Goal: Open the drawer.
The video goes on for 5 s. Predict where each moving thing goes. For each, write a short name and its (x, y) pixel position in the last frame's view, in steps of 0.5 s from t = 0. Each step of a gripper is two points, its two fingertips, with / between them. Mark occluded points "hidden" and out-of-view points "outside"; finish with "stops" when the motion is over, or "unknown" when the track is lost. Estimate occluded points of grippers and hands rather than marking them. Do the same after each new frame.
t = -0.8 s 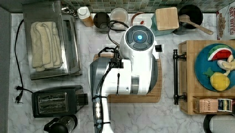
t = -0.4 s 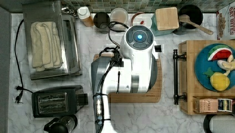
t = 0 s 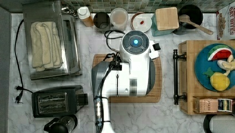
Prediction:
wooden drawer with black handle: (209, 77) (209, 77) (209, 77) (209, 77) (209, 77) (209, 77) (209, 77) (209, 77) (209, 77) (207, 77) (203, 77)
gripper: (140, 70)/(124, 62) (148, 67)/(130, 66) (161, 66)/(143, 65) (175, 66)/(157, 67) (185, 70)/(168, 70) (187, 69)/(170, 68) (183, 72)/(167, 72) (183, 77)/(168, 76) (183, 76)/(167, 75) (179, 77)/(164, 76) (179, 77)/(164, 75)

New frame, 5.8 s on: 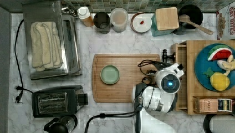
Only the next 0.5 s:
wooden drawer with black handle: (198, 77) (177, 77)
gripper: (168, 75)/(153, 72) (146, 75)/(132, 76)

